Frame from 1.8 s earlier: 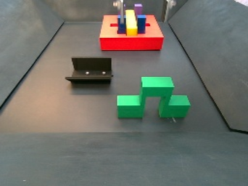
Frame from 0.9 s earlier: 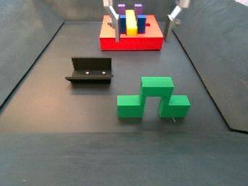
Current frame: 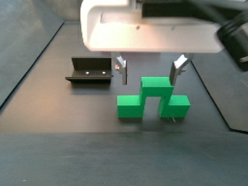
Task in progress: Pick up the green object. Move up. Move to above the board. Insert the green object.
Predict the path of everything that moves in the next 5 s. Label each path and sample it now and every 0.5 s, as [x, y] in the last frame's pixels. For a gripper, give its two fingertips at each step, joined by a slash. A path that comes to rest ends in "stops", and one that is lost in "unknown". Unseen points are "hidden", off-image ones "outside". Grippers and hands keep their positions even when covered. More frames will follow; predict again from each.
green arch-shaped block: [154, 99] [154, 99] [154, 99] [154, 99] [154, 99] [154, 99] [156, 99] [158, 99] [158, 96] [158, 96] [160, 81]
gripper: [125, 79]/[169, 81] [124, 80]/[166, 81] [128, 76]/[168, 77] [134, 82]/[174, 83] [136, 82]/[176, 82] [136, 92]/[174, 93] [137, 93]/[175, 93] [148, 93]/[166, 94] [148, 89]/[165, 90] [148, 89]/[165, 90] [150, 75]/[169, 75]

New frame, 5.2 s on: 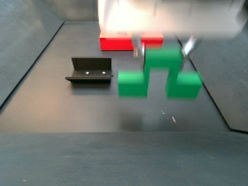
green arch-shaped block: [160, 75] [160, 38] [159, 1] hidden hidden hidden hidden [123, 0] [128, 1] [131, 3] [133, 7]
gripper: [149, 67]/[169, 68] outside outside outside outside outside outside outside outside outside outside

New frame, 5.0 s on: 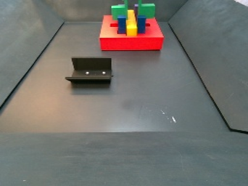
green arch-shaped block: [133, 7] [131, 6] [127, 6] [126, 5] [129, 6] [130, 8] [129, 10] [129, 14] [130, 14] [130, 16] [129, 18]
gripper: outside outside outside outside outside outside [123, 3]/[132, 2] [123, 6]/[133, 6] [124, 7]/[134, 6] [125, 9]/[134, 9] [123, 11]/[133, 10]

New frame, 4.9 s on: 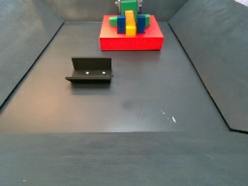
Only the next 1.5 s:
green arch-shaped block: [129, 17] [129, 19] [129, 21] [130, 23]
gripper: [123, 10]/[133, 10] [124, 14]/[133, 13] [124, 16]/[133, 16] [124, 18]/[133, 18]

